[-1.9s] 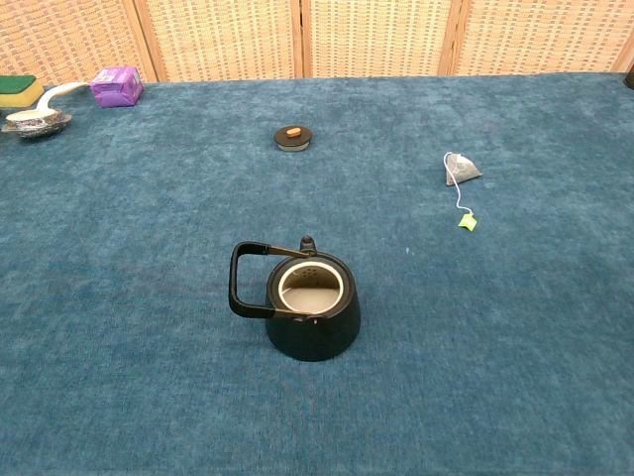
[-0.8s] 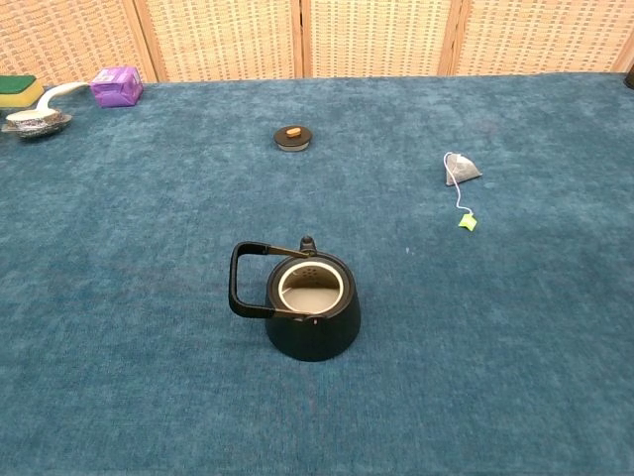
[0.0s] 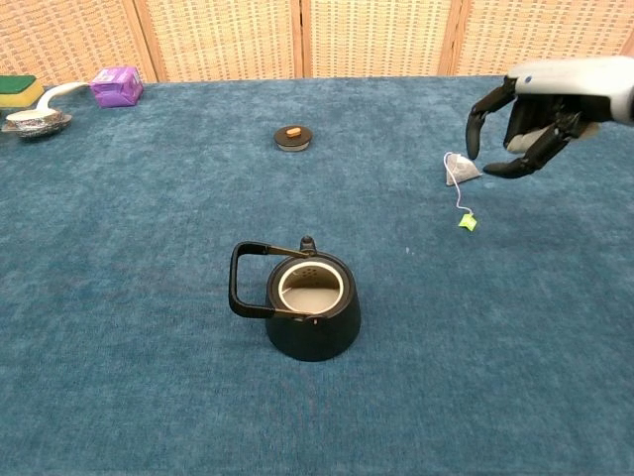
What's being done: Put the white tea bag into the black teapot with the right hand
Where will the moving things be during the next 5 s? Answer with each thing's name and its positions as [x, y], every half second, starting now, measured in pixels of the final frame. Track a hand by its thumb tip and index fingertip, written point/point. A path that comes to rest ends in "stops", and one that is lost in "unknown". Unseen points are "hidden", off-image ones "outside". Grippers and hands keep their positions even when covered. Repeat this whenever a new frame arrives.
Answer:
robot hand: [484, 170]/[473, 158] [482, 198]/[472, 188] [479, 214]/[471, 205] [477, 220]/[469, 211] [474, 223]/[467, 214] [471, 225]/[464, 217] [467, 229]/[461, 220] [462, 226]/[458, 224] [466, 224]/[462, 226] [471, 230]/[468, 233] [471, 229]/[468, 233]

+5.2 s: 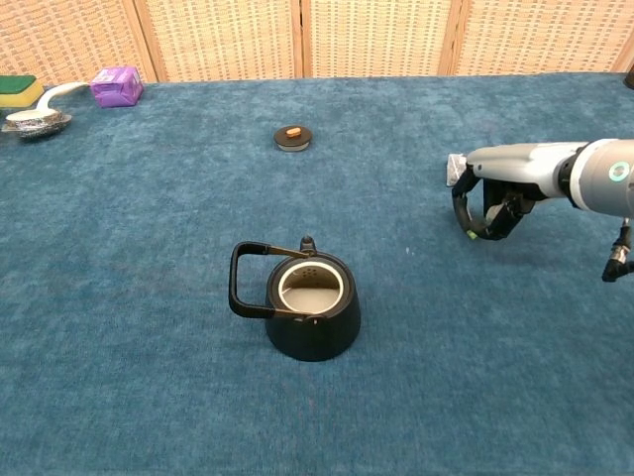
white tea bag: [461, 171] [462, 171] [469, 176] [417, 233] [474, 155] [378, 231] [381, 242] [339, 285] [357, 299] [317, 318] [316, 282]
robot hand: [470, 226]/[467, 231] [479, 190]/[475, 195] [473, 134]/[467, 142] [488, 42]/[479, 54] outside outside outside [385, 41]/[377, 65] [354, 65]/[348, 89] [322, 90]/[315, 111] [309, 75]/[303, 97]

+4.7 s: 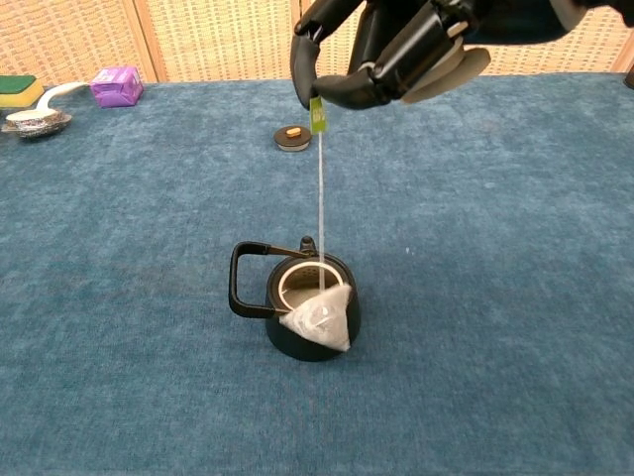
white tea bag: [322, 318] [313, 257] [306, 277] [307, 289] stops
robot hand: [315, 86]/[308, 107] [305, 67]/[299, 90] [288, 104]/[283, 126] [307, 134]/[301, 153] [381, 152]/[375, 169] [416, 176]/[411, 191] [434, 169]/[407, 175] [442, 174]/[392, 178] [425, 215]/[362, 229] [393, 256]/[338, 278] [371, 275]/[320, 290]

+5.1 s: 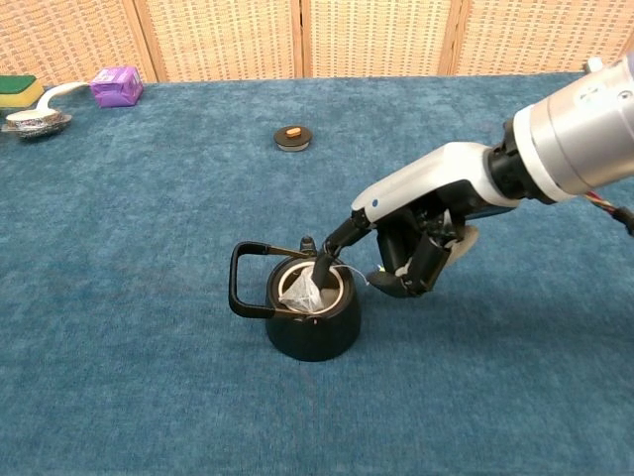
white tea bag: [304, 293] [303, 294] [298, 293] [306, 292] [319, 297] stops
robot hand: [368, 278]/[316, 291] [362, 289]/[314, 297] [352, 292]/[306, 297] [363, 280]/[320, 288] [355, 278]/[307, 289] [362, 256]/[315, 268] [374, 199]/[329, 210] [432, 121]/[391, 119] [528, 101]/[491, 81] [612, 113]/[580, 60] outside

